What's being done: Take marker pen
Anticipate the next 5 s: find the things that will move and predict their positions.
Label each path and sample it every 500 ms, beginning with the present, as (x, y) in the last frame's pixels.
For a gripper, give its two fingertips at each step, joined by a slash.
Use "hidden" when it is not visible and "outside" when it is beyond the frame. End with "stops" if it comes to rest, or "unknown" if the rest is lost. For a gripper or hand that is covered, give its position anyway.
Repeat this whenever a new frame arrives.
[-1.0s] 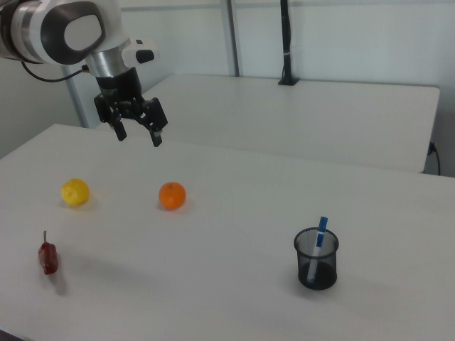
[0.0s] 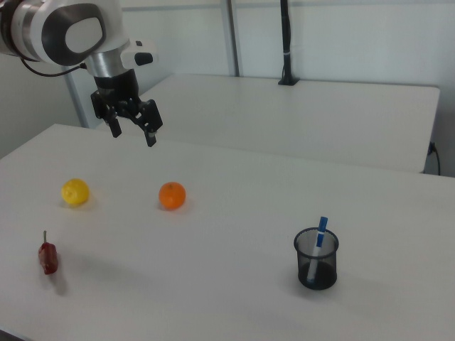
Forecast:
blue and white marker pen: (317, 249) (317, 249) (317, 249) (317, 249) (317, 249) (317, 249) (317, 249) (318, 248) (320, 244) (322, 240) (323, 200)
gripper: (152, 144)/(120, 136) (163, 139)/(132, 131) (226, 132)/(196, 124) (282, 150)/(251, 141) (305, 182)/(276, 172) (325, 203)/(297, 195) (334, 215)/(309, 210) (331, 220)/(319, 218) (329, 220)/(323, 219) (334, 211)/(327, 210) (335, 165)/(329, 165)

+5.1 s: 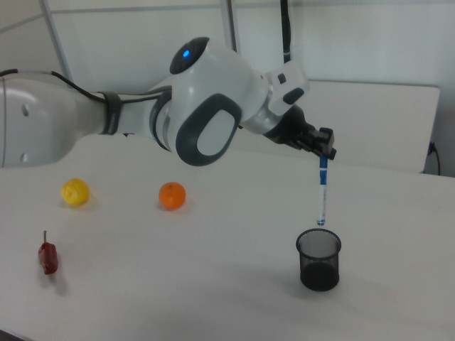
blue and white marker pen: (323, 189) (255, 189) (187, 188) (133, 192) (128, 207) (123, 222) stops
gripper: (333, 154)/(326, 153) (265, 137)/(259, 135) (199, 151)/(194, 149) (149, 171)/(144, 169) (132, 190)/(127, 187) (145, 206)/(141, 204) (149, 204)/(140, 201) (155, 202)/(132, 193) (151, 181)/(127, 172) (132, 155)/(110, 142) (123, 142)/(98, 127)

